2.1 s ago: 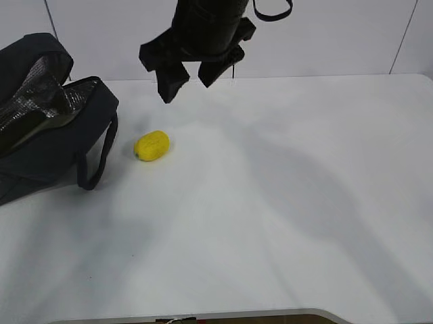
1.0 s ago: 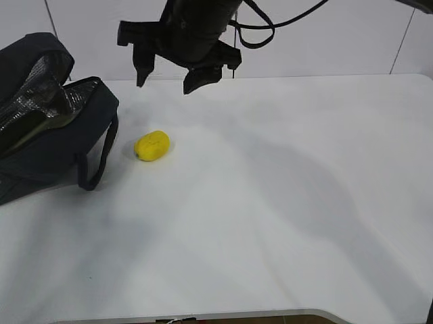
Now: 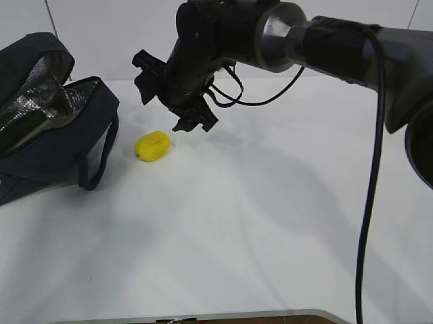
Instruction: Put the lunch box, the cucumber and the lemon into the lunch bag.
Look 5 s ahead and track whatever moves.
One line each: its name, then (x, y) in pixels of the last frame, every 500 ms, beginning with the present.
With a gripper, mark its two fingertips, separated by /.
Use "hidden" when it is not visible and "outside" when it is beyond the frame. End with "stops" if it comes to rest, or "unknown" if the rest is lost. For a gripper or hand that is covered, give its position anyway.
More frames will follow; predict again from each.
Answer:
robot's right gripper: (147, 102)/(175, 125) (144, 117)/(170, 140) (140, 125)/(165, 149) (140, 133)/(164, 155) (138, 130)/(163, 153) (137, 130)/(161, 153) (137, 130)/(161, 153) (135, 130)/(159, 154) (136, 136)/(159, 159) (136, 136)/(159, 159) (140, 139)/(156, 155)

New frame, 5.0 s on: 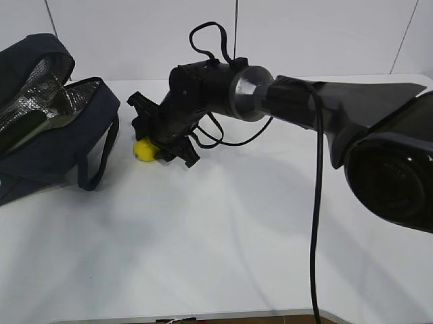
yellow lemon: (149, 146) (149, 146) (147, 132) (120, 107) (78, 82) (58, 94) (38, 109) (34, 107) stops
robot's left gripper: (11, 77)/(12, 76) (11, 77)/(13, 77) (11, 78)/(13, 77) (11, 78)/(13, 77) (12, 78)/(13, 77) (19, 71)/(20, 70) stops
robot's right gripper: (140, 139)/(156, 155) (141, 141)/(157, 153) (142, 133)/(163, 136) (106, 100)/(130, 102) (59, 83)/(83, 94) (55, 66)/(83, 81) (41, 72)/(72, 90) (75, 92)/(104, 108) (95, 111)/(124, 123) (93, 103)/(120, 117) (86, 120)/(110, 136)

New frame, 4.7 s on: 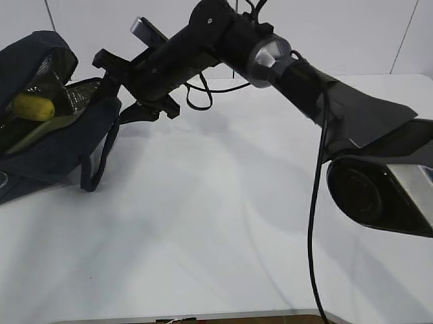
yellow lemon: (33, 107) (33, 107) (33, 107) (39, 110) (82, 102) hidden hidden (151, 104) hidden hidden hidden
navy lunch bag: (50, 122) (50, 122) (49, 122) (53, 124) (84, 115) (116, 105) (141, 106) (164, 108) (183, 115) (191, 118) (192, 118)
pale green lunch box: (42, 140) (42, 140) (43, 140) (54, 143) (94, 128) hidden hidden (169, 116) hidden hidden hidden
robot's left gripper: (20, 70)/(21, 69) (20, 70)/(21, 69) (20, 70)/(21, 69) (25, 70)/(26, 69) (74, 67)/(75, 66) (98, 62)/(99, 61) (109, 66)/(109, 65) (157, 73)/(157, 72) (191, 89)/(192, 88) (188, 91)/(189, 90) (186, 94)/(190, 90)
robot's right gripper: (91, 105)/(117, 119) (86, 121)/(111, 137) (95, 126)/(101, 130) (111, 140)/(112, 141) (143, 96)/(144, 96) (161, 58)/(162, 58) (182, 90)/(182, 89) (215, 64)/(216, 64) (232, 75)/(232, 74) (212, 58)/(216, 57) (198, 61)/(226, 52)

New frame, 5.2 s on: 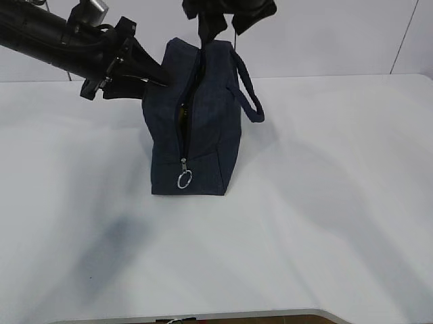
robot's left gripper: (182, 99)/(194, 86) (183, 101)/(196, 86) (158, 83)/(173, 72) (136, 67)/(151, 58) (123, 48)/(138, 40) (110, 12)/(125, 1) outside outside outside stops
robot's right gripper: (206, 39)/(236, 29) outside outside outside outside (304, 24)/(331, 6) (287, 5)/outside (264, 36)/(292, 24) (280, 88)/(306, 76) (262, 134)/(284, 122) (226, 203)/(243, 187)

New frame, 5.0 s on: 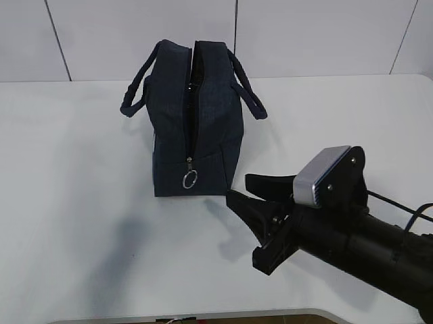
robot's right gripper: (227, 201)/(244, 184) (204, 205)/(219, 189) (191, 198)/(207, 185) (184, 193)/(199, 181) (180, 210)/(200, 193) (174, 200)/(195, 183) (165, 186)/(185, 170) (163, 184)/(183, 169) (157, 200)/(177, 183) (157, 185)/(177, 170) (163, 184)/(178, 173)

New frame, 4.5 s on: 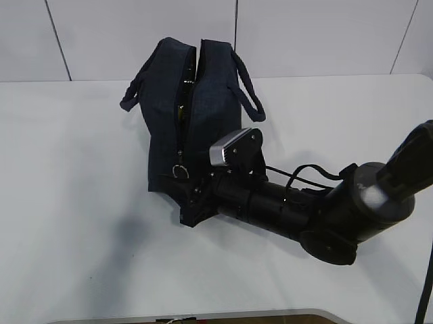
navy lunch bag: (191, 115) (191, 115) (191, 115) (191, 115) (191, 115) (191, 115) (194, 113) (197, 111) (197, 109) (197, 106) (199, 103)
robot's left gripper: outside outside outside outside outside (98, 81)/(113, 76) (91, 159)/(106, 156) (100, 184)/(113, 183) (122, 169)/(137, 172) (149, 160)/(165, 167) (171, 132)/(188, 140)
robot's right gripper: (158, 185)/(177, 170) (163, 184)/(178, 173) (169, 183)/(178, 177) (177, 187)/(177, 187) (174, 184)/(174, 183) (181, 169)/(181, 169) (193, 156)/(194, 156) (193, 135)/(194, 135) (191, 101)/(191, 101) (195, 67)/(195, 67) (200, 58)/(200, 58)

